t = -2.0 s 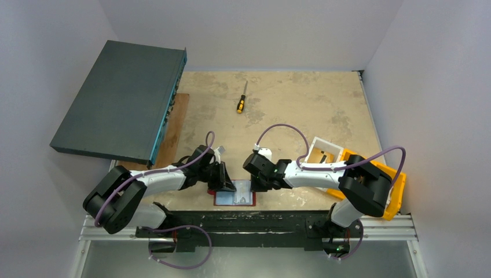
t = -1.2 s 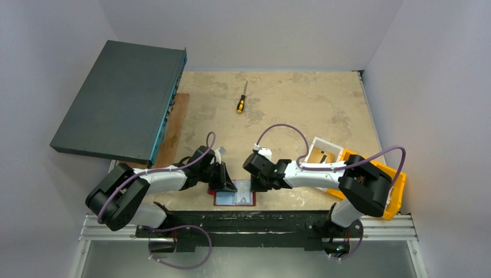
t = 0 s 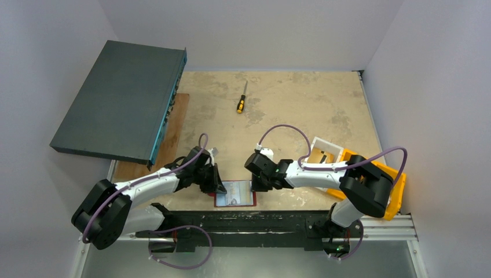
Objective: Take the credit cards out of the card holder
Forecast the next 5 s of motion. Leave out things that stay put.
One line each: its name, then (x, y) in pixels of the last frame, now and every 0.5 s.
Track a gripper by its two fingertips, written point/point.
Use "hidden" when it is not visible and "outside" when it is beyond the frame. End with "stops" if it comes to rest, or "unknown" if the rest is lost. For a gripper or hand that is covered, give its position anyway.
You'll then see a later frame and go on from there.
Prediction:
silver credit card: (234, 194) (229, 193) (225, 191) (224, 182) (228, 160) (232, 144) (237, 145) (246, 146) hidden hidden hidden
robot's left gripper: (225, 191)/(226, 191) (221, 189)/(222, 189) (218, 187)/(219, 187) (220, 177)/(221, 177) (224, 153)/(224, 153) (226, 141)/(226, 140) (227, 141)/(228, 141) (220, 147)/(234, 143) (221, 152)/(237, 150) (221, 153)/(237, 153) (221, 155)/(238, 154)
robot's right gripper: (252, 189)/(253, 189) (252, 189)/(253, 189) (252, 188)/(256, 188) (233, 168)/(251, 168) (236, 145)/(246, 147) (233, 142)/(236, 144) (234, 142)/(234, 142) (244, 145)/(244, 145) (286, 138)/(287, 138) (322, 151)/(323, 151) (345, 155)/(345, 156)

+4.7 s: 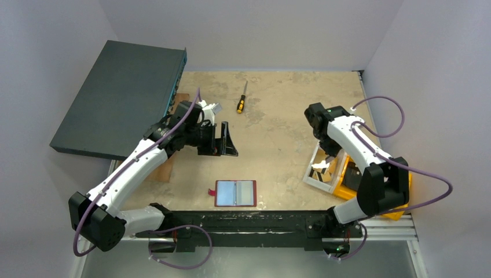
robot's left gripper: (221, 154)/(237, 154) (222, 155)/(238, 155) (222, 156)/(238, 155) (222, 156)/(238, 156) (223, 156)/(238, 156) (223, 157)/(238, 157) (223, 157)/(238, 157) (223, 159)/(238, 159) (224, 164)/(241, 166) (233, 182)/(246, 187) (237, 188)/(247, 193)
robot's right gripper: (336, 154)/(337, 155) (354, 157)/(354, 158) (382, 168)/(383, 169) (392, 177)/(393, 178) (395, 179)/(396, 180) (396, 180)/(396, 181) (395, 175)/(400, 187) (381, 162)/(390, 180) (335, 140)/(355, 157) (301, 136)/(322, 148) (297, 132)/(317, 144)

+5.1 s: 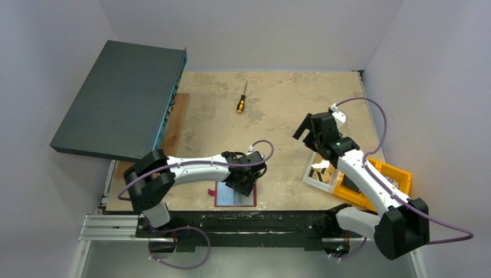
red card holder: (236, 193) (237, 182) (242, 181) (245, 183) stops
robot's left gripper: (237, 188)/(246, 193) (241, 181)/(243, 182) (245, 177)/(245, 177) (248, 179)/(249, 179) (249, 178)/(250, 178) (247, 177)/(250, 178) (230, 175)/(235, 176) (228, 178)/(233, 179) (238, 176)/(246, 178) (248, 180)/(256, 184) (248, 184)/(259, 190)
robot's right gripper: (297, 133)/(317, 145) (297, 134)/(317, 146) (268, 152)/(281, 155) (257, 164)/(260, 165) (255, 173)/(255, 173) (252, 177)/(253, 177) (246, 179)/(247, 179) (242, 180)/(243, 180) (252, 160)/(268, 162) (276, 153)/(293, 161) (280, 148)/(295, 157)

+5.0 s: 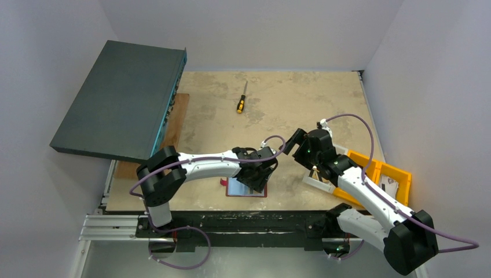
gold credit card: (256, 184) (256, 184) (258, 185) (255, 182) (256, 180) (258, 181) (256, 181) (247, 181) stops
robot's left gripper: (248, 184)/(259, 190) (249, 186)/(258, 191) (253, 187)/(253, 187) (248, 185)/(249, 185) (249, 183)/(250, 183) (252, 181)/(253, 181) (243, 181)/(246, 181) (223, 181)/(226, 181) (229, 181)/(232, 181) (238, 179)/(239, 179) (239, 180)/(239, 180)
robot's right gripper: (280, 148)/(295, 157) (280, 147)/(295, 157) (277, 154)/(291, 163) (263, 165)/(275, 169) (257, 167)/(266, 170) (255, 172)/(262, 175) (251, 174)/(258, 177) (234, 175)/(241, 177) (239, 169)/(246, 171) (246, 177)/(252, 178) (246, 178)/(250, 179)

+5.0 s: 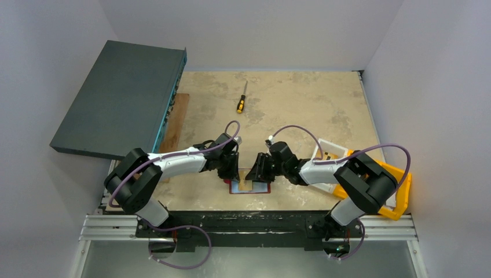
gold credit card: (245, 180) (245, 180) (246, 180) (248, 180) (253, 179) (256, 175) (259, 169) (279, 156) (314, 143) hidden (321, 172)
robot's left gripper: (239, 180)/(239, 180) (239, 180)/(239, 180) (239, 180)/(239, 180) (239, 180)/(240, 180) (239, 180)/(240, 180) (236, 180)/(237, 180) (232, 167)/(247, 168) (228, 163)/(247, 167) stops
robot's right gripper: (246, 177)/(250, 179) (249, 178)/(252, 179) (248, 178)/(250, 179) (251, 178)/(252, 178) (256, 177)/(257, 177) (260, 173)/(260, 173) (263, 169)/(263, 169) (284, 153)/(285, 153) (320, 143)/(320, 144) (332, 153)/(333, 153) (329, 153)/(333, 155)

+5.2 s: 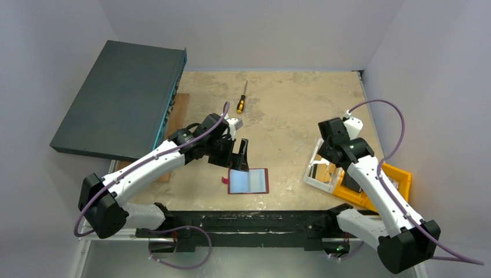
robot's left gripper: (228, 165)/(248, 169) (228, 165)/(248, 169) (232, 169)/(253, 175) (240, 177)/(261, 186) (252, 179)/(265, 187) (255, 182)/(264, 189) (258, 183)/(259, 184) (250, 180)/(250, 181) (253, 180)/(253, 180) (254, 180)/(255, 181) (248, 175)/(254, 178)
robot's right gripper: (326, 152)/(333, 155) (314, 144)/(329, 152) (297, 136)/(315, 145) (291, 135)/(309, 144) (291, 138)/(309, 147) (292, 140)/(309, 149) (290, 144)/(306, 152) (273, 155)/(285, 160) (258, 169)/(265, 171) (257, 173)/(260, 174) (260, 173)/(260, 174)

